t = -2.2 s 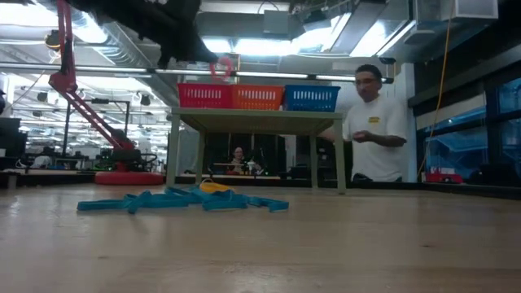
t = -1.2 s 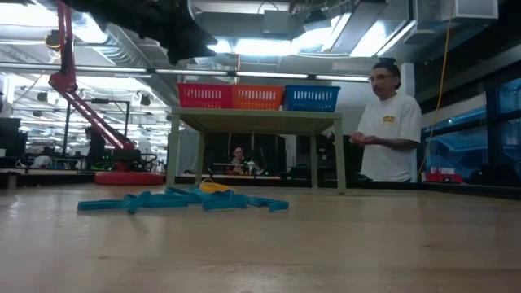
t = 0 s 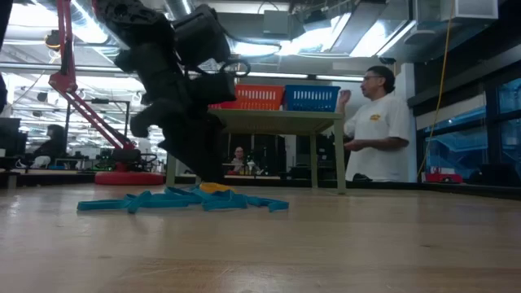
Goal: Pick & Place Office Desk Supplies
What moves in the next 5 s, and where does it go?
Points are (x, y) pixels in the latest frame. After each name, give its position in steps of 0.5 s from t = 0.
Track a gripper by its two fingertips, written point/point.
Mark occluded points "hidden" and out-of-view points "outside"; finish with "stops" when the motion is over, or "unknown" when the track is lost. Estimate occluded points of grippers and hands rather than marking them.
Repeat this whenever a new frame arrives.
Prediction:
yellow rubber band: (217, 188) (218, 188) (219, 187) (240, 107) (239, 53) hidden hidden hidden hidden hidden hidden
robot's left gripper: (221, 176)/(213, 179) (221, 187)/(216, 190) (218, 202)/(215, 203) (260, 89)/(260, 89) (236, 40)/(236, 40) (223, 80)/(223, 80) (215, 76)/(220, 74) (197, 33)/(198, 26) (134, 40)/(131, 29) (175, 42)/(169, 27) (185, 114)/(174, 110)

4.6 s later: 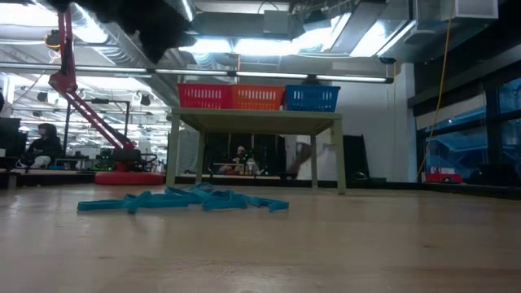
blue rubber band: (182, 192) (182, 192) (182, 192) (183, 192) (184, 192) (203, 144) (226, 83) (249, 23) (244, 57) hidden hidden
robot's left gripper: (194, 40)/(189, 27) (182, 133)/(170, 131) (188, 185)/(178, 190) (192, 194)/(186, 197) (188, 196)/(188, 196) (186, 173)/(186, 173) (183, 96)/(183, 96) (244, 15)/(244, 15) (242, 39)/(242, 39) (260, 82)/(260, 82) (257, 90)/(257, 90)

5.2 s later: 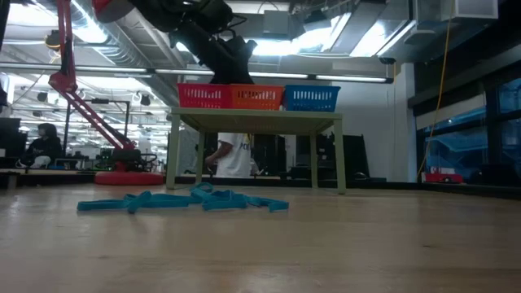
robot's left gripper: (258, 89)/(259, 88) (253, 80)/(259, 76) (213, 17)/(209, 8) (165, 65)/(156, 59) (183, 136)/(177, 141) (200, 161)/(195, 167) (200, 174)/(195, 178) (201, 175)/(197, 179) (197, 187)/(192, 191) (200, 189)/(197, 192) (193, 194)/(193, 195)

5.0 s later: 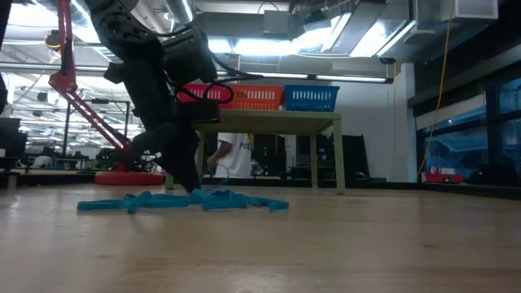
blue rubber band: (209, 186) (187, 188) (174, 190) (176, 192) (176, 192) (174, 192) (169, 189) (176, 157) (211, 65) (239, 45) (248, 73)
robot's left gripper: (193, 194)/(193, 195) (194, 131)/(194, 131) (193, 46)/(193, 46) (155, 138)/(134, 138) (169, 182)/(154, 185) (159, 196)/(148, 197) (146, 215)/(146, 216) (159, 153)/(159, 153) (229, 35)/(229, 35) (242, 31)/(242, 31) (261, 66)/(261, 66)

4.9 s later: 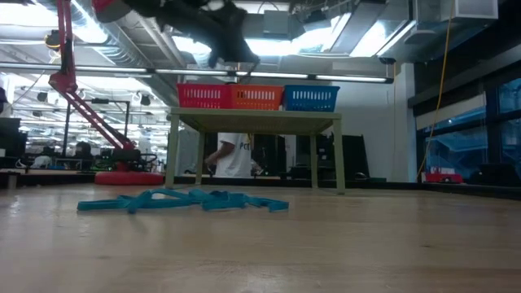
blue rubber band: (170, 198) (170, 198) (170, 198) (170, 198) (170, 198) (170, 198) (170, 198) (170, 198) (170, 198) (175, 193) (187, 181)
robot's left gripper: (260, 55)/(260, 55) (265, 84)/(265, 84) (267, 82)/(268, 82) (261, 75)/(265, 73) (217, 8)/outside (135, 51)/(113, 35) (158, 130)/(142, 124) (173, 181)/(160, 180) (165, 193)/(158, 193) (162, 198)/(157, 198) (175, 186)/(175, 186)

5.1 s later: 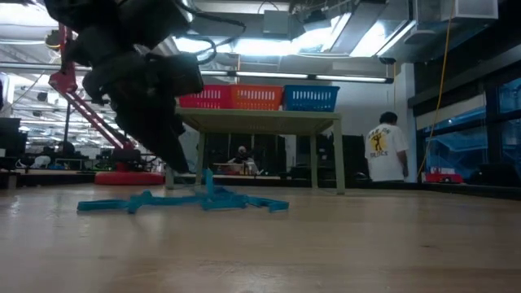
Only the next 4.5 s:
blue rubber band: (189, 179) (212, 134) (246, 42) hidden hidden hidden hidden hidden hidden hidden
robot's left gripper: (182, 171)/(182, 171) (193, 115)/(193, 115) (241, 30)/(241, 30) (247, 78)/(247, 78) (247, 82)/(250, 81) (249, 36)/(250, 27) (207, 55)/(200, 47) (197, 144)/(186, 139) (222, 177)/(217, 176) (233, 183)/(227, 186)

